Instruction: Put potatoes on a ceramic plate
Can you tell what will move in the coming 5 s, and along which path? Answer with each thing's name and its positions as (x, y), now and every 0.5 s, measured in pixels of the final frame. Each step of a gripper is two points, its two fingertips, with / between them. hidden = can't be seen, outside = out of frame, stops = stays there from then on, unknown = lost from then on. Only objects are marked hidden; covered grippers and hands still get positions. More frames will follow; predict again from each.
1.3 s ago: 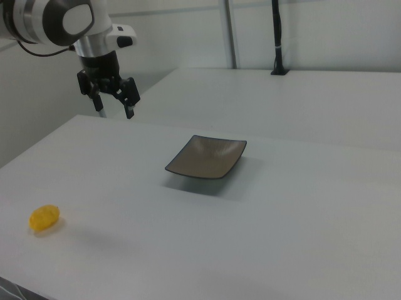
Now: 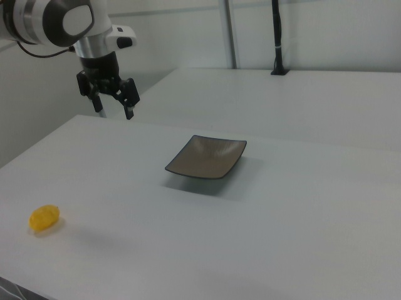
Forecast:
yellow potato: (44, 217) (44, 217) (44, 217) (44, 217) (44, 217) (44, 217) (45, 217) (47, 217) (50, 217) (59, 202) (73, 175)
gripper: (129, 118)/(101, 112) (98, 119)/(71, 112) (58, 133)/(35, 125) (29, 151)/(7, 145) (25, 179)/(5, 172) (33, 201)/(15, 192) (41, 214)/(23, 204) (51, 223)/(33, 214) (54, 229)/(40, 222) (55, 224)/(43, 219) (70, 189)/(56, 186)

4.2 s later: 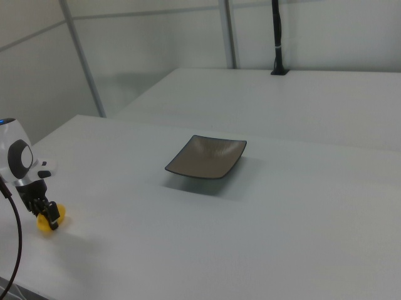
yellow potato: (51, 217) (65, 191) (78, 164) (101, 143) (137, 130) (172, 131) (199, 138) (205, 150) (209, 157) (211, 159) (212, 159)
gripper: (54, 229)/(43, 223) (58, 213)/(46, 209) (82, 172)/(68, 169) (108, 149)/(92, 147) (146, 140)/(129, 138) (190, 133)/(174, 131) (209, 146)/(194, 144) (213, 159)/(198, 157) (216, 157)/(193, 155) (207, 136)/(184, 133) (177, 115)/(152, 110)

